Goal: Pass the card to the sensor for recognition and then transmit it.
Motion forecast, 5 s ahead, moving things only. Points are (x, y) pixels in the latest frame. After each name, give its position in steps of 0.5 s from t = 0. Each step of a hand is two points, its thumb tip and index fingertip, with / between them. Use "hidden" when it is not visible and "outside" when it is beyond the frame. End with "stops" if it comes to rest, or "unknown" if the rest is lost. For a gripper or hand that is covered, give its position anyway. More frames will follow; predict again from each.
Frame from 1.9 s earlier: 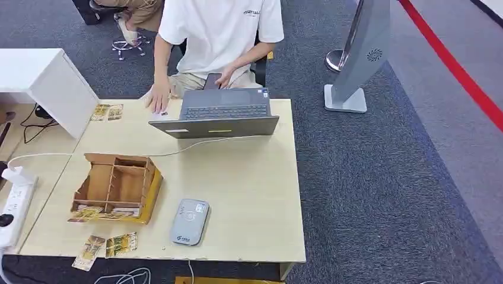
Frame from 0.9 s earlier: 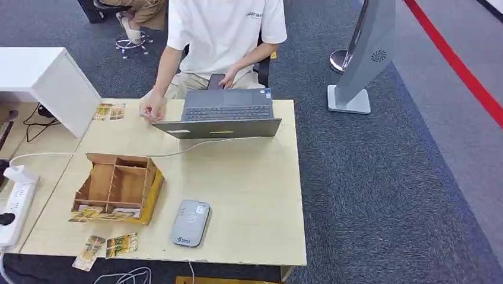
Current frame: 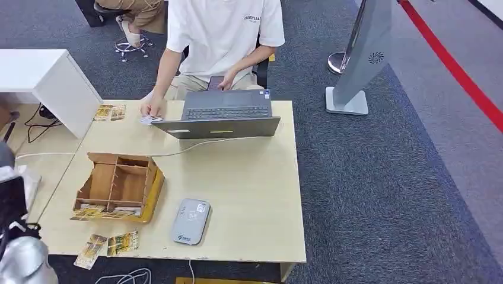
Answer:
white ID card: (151, 120) (102, 84) (108, 95) (107, 89) (117, 108) (124, 127) (164, 188) (180, 220) (181, 225) (177, 223) (141, 187)
five-fingered robot hand: outside (103, 93)/(60, 45) (108, 99)/(86, 72) (105, 93)/(95, 82) (119, 110)/(109, 102) (126, 128)/(122, 121) (164, 189)/(162, 182) (180, 223)/(178, 214) (180, 228)/(178, 218) (175, 224)/(174, 216) (144, 187)/(143, 181)
human hand on the left: (153, 115)/(146, 117) (109, 80)/(97, 85) (111, 89)/(103, 95) (120, 99)/(115, 103) (145, 119)/(141, 125) (147, 121)/(145, 127) (147, 122)/(145, 128) (147, 122)/(145, 128) (147, 122)/(145, 128) (147, 122)/(145, 128) (141, 116)/(140, 124)
human hand on the right: (218, 86)/(223, 89) (213, 84)/(218, 88) (211, 80)/(211, 86) (211, 80)/(212, 85) (204, 79)/(203, 85) (204, 84)/(208, 88) (204, 82)/(207, 88) (203, 82)/(207, 88) (205, 83)/(210, 88) (211, 86)/(215, 89) (215, 87)/(219, 89)

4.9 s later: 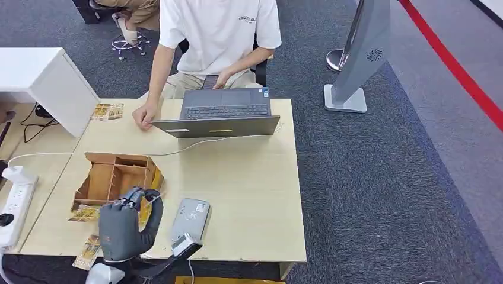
white ID card: (154, 200) (88, 137) (66, 112) (70, 112) (122, 122) hidden hidden hidden hidden hidden hidden
five-fingered robot hand: (157, 199)/(157, 194) (90, 137)/(87, 132) (69, 114)/(66, 107) (66, 118)/(63, 111) (86, 129)/(49, 90) (133, 173)/(104, 132) (140, 207)/(121, 167) (135, 238)/(128, 199) (114, 257)/(112, 219) (83, 253)/(79, 215) (85, 245)/(79, 205)
human hand on the left: (147, 122)/(145, 128) (118, 95)/(119, 107) (79, 95)/(96, 115) (73, 106)/(77, 116) (120, 114)/(112, 117) (146, 124)/(142, 130) (151, 125)/(149, 132) stops

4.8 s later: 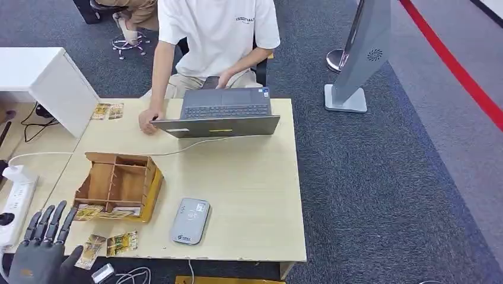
yellow printed ticket: (115, 214) (115, 214) (115, 214) (115, 214) (115, 214) (115, 214) (115, 214) (117, 213) (123, 207) (135, 189) (121, 118)
five-fingered robot hand: (80, 248)/(75, 208) (91, 240)/(85, 201) (103, 232)/(95, 194) (111, 224)/(103, 187) (112, 222)/(104, 185) (118, 224)/(110, 185) (121, 222)/(114, 184) (119, 214)/(117, 206) (128, 208)/(127, 200) (143, 189)/(143, 182) (126, 119)/(123, 111)
human hand on the left: (152, 124)/(151, 132) (151, 124)/(151, 132) (151, 124)/(151, 132) (151, 124)/(151, 132) (151, 124)/(151, 132) (151, 124)/(151, 132) (151, 124)/(151, 132) (151, 124)/(151, 132) (151, 124)/(151, 132) (151, 124)/(151, 132) (128, 103)/(126, 114)

